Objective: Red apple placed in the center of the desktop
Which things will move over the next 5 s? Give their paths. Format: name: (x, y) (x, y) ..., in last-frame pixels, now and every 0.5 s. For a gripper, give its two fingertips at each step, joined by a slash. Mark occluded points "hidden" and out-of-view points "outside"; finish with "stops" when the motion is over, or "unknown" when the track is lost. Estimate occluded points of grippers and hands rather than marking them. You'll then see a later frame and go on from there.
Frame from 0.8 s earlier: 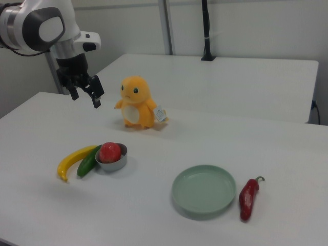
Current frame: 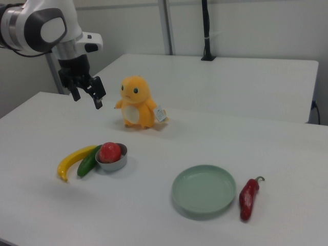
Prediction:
red apple: (110, 153) (110, 153) (110, 153) (110, 153) (110, 153) (111, 152) (112, 151) (111, 154) (108, 161) (106, 167) (109, 172)
gripper: (100, 107)/(80, 100) (111, 117)/(91, 110) (115, 129)/(95, 124) (118, 141)/(97, 140) (120, 149)/(98, 148) (121, 152)/(104, 152) (121, 152)/(105, 152) (115, 144)/(97, 144) (109, 157)/(89, 157) (112, 166)/(93, 165) (119, 171)/(100, 170)

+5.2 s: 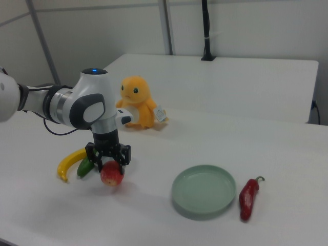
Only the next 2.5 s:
gripper: (123, 173)/(104, 171) (124, 176)/(104, 174) (127, 174)/(102, 172) (127, 139)/(104, 134) (117, 112)/(95, 107) (111, 104)/(89, 99)

